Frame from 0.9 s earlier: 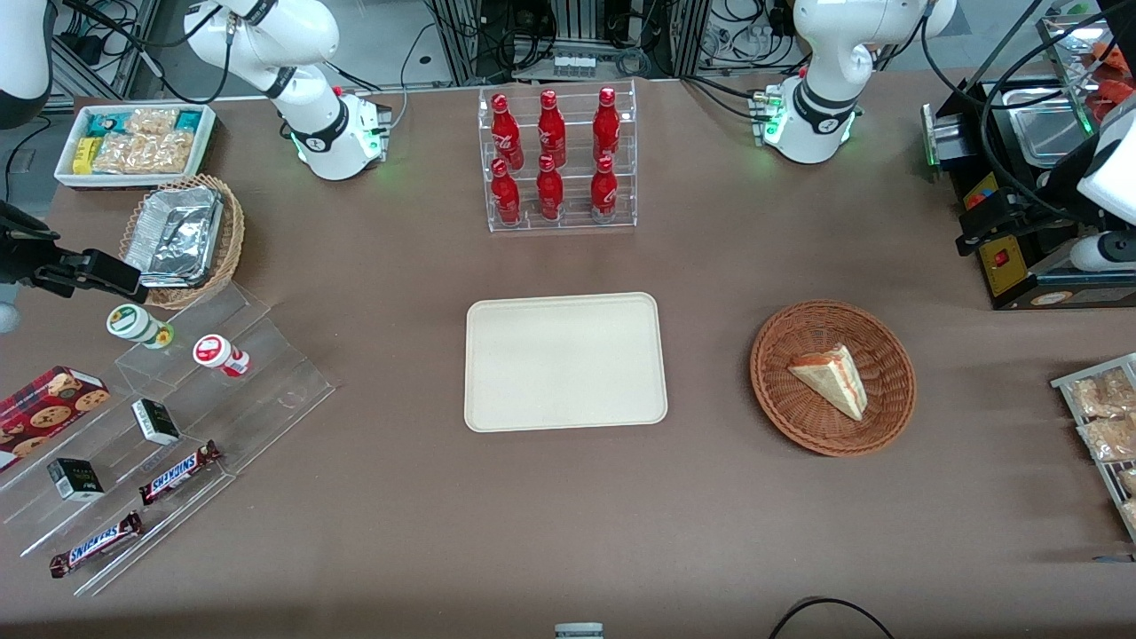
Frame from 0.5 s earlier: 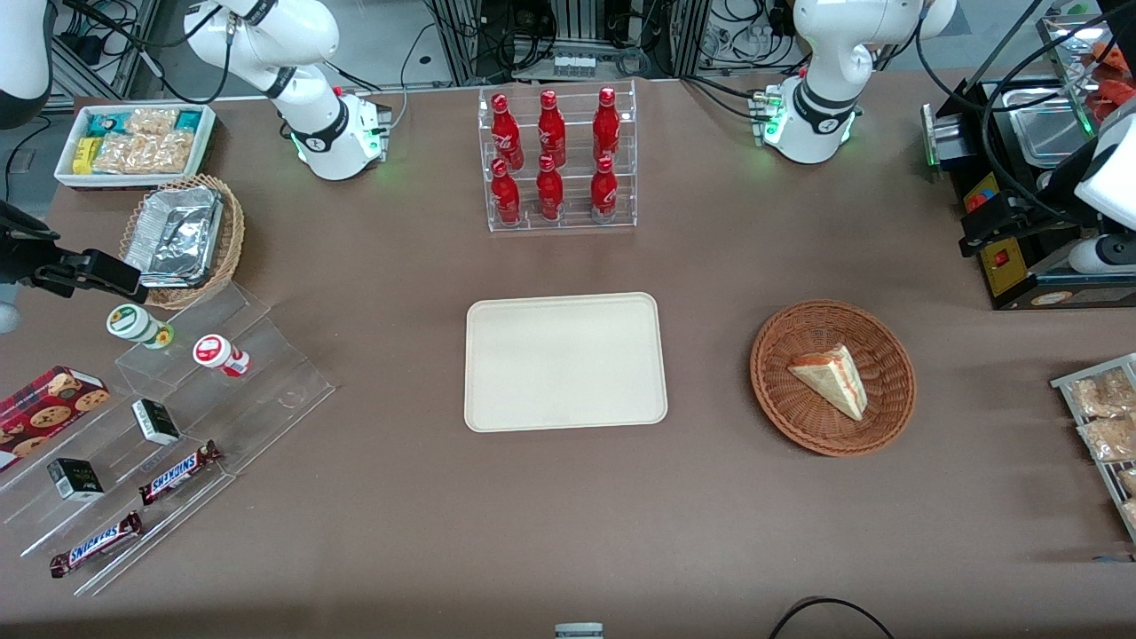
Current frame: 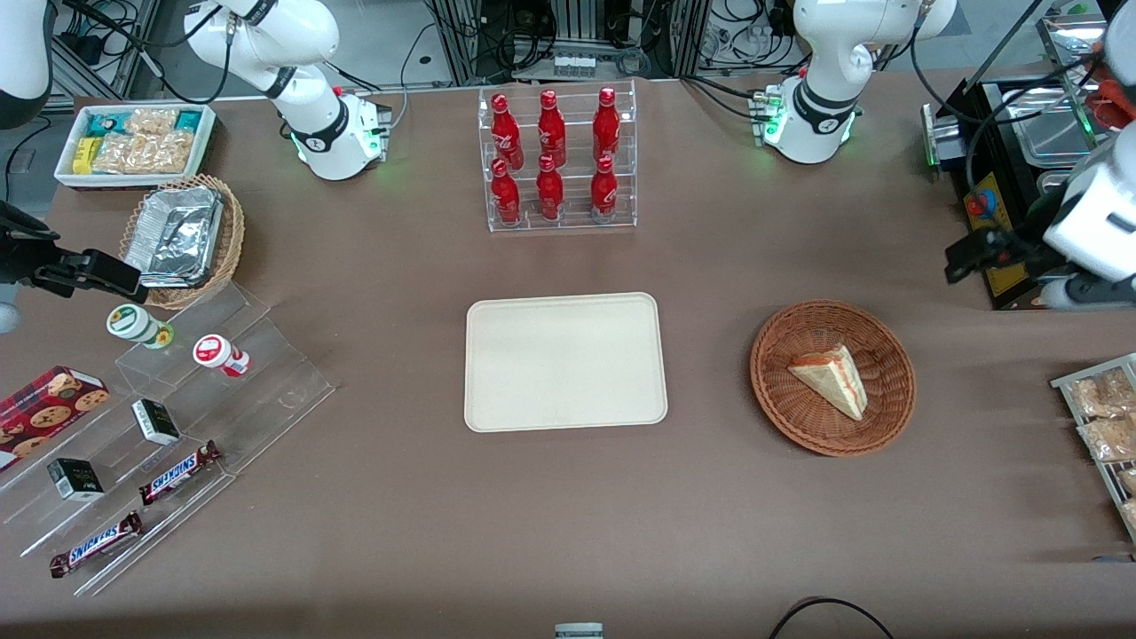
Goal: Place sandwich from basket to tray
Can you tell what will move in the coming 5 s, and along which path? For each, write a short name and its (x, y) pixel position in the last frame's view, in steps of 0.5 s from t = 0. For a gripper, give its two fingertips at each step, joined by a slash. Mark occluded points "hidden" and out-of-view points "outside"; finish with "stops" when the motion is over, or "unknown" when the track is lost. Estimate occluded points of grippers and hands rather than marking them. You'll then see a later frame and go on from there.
triangular sandwich: (832, 380) (832, 380) (832, 380) (832, 380) (832, 380) (832, 380) (836, 382) (830, 371) (754, 358) (660, 354) (596, 355)
gripper: (950, 279)/(1024, 274) (895, 351)/(958, 347) (859, 366)/(912, 352) (833, 371)/(875, 349) (823, 374)/(862, 351) (819, 378)/(851, 355) (829, 375)/(838, 368) (835, 359)/(844, 353) (755, 336)/(767, 332) (641, 320)/(654, 319) (585, 333)/(596, 333)

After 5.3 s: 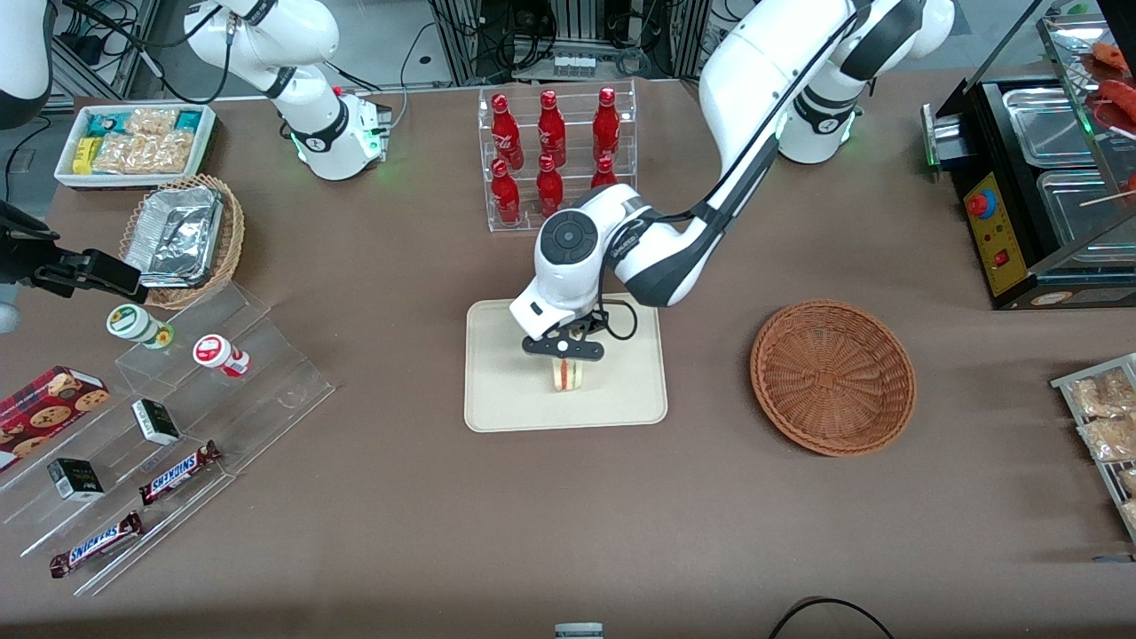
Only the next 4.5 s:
gripper: (563, 334)/(573, 335) (560, 338)/(569, 339) (560, 343)/(573, 344) (541, 343)/(582, 348) (537, 354)/(591, 351) (650, 364)/(710, 347) (781, 356)/(847, 340) (874, 312)/(944, 303) (949, 277)/(1024, 274) (968, 266)/(1044, 262)

